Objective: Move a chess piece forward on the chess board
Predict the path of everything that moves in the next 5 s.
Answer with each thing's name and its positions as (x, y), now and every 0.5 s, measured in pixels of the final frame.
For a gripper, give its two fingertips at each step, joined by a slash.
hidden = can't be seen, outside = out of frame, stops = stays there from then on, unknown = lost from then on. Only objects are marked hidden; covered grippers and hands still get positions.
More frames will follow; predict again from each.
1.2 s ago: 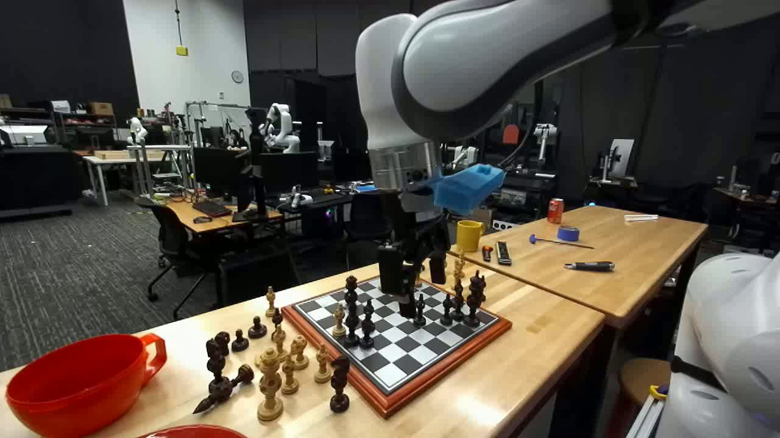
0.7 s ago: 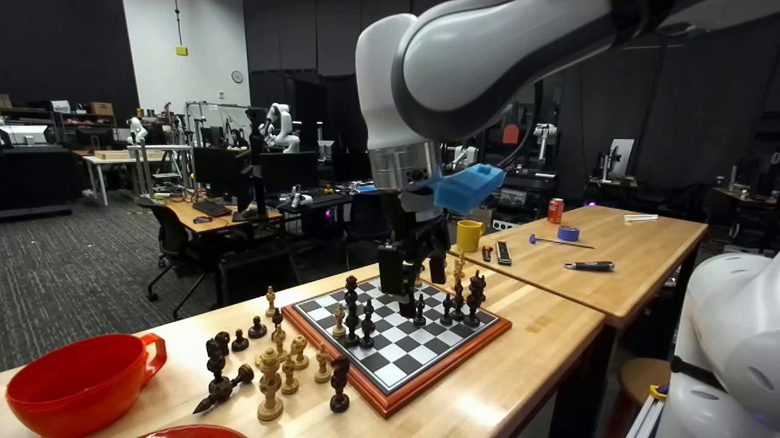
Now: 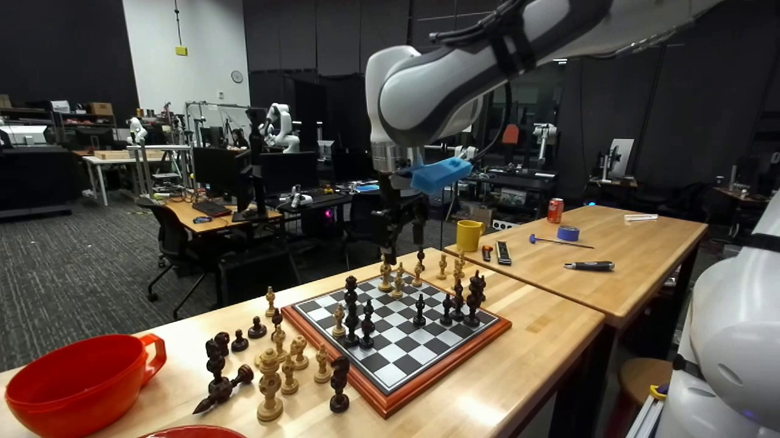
gripper: (418, 246)/(393, 264) (403, 238)/(378, 250) (397, 241)/(372, 253) (400, 245)/(375, 256) (394, 254)/(379, 260) (384, 258)/(384, 259) (385, 256)/(382, 257) (387, 247)/(371, 253) (385, 235)/(360, 244) (388, 235)/(363, 245) (393, 240)/(368, 249)

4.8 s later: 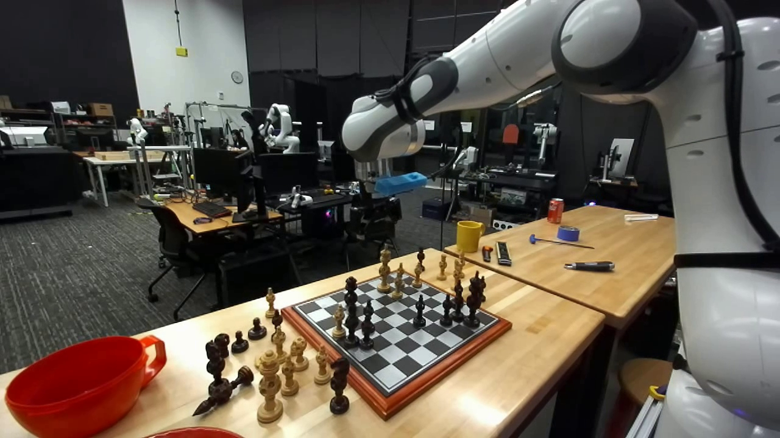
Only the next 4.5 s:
gripper: (391, 238)/(367, 247) (394, 244)/(369, 254) (396, 247)/(373, 256) (389, 252)/(380, 256) (386, 250)/(378, 253) (385, 247)/(377, 250) (381, 248)/(373, 251) (381, 247)/(374, 251) (383, 246)/(372, 251) (390, 230)/(368, 239)

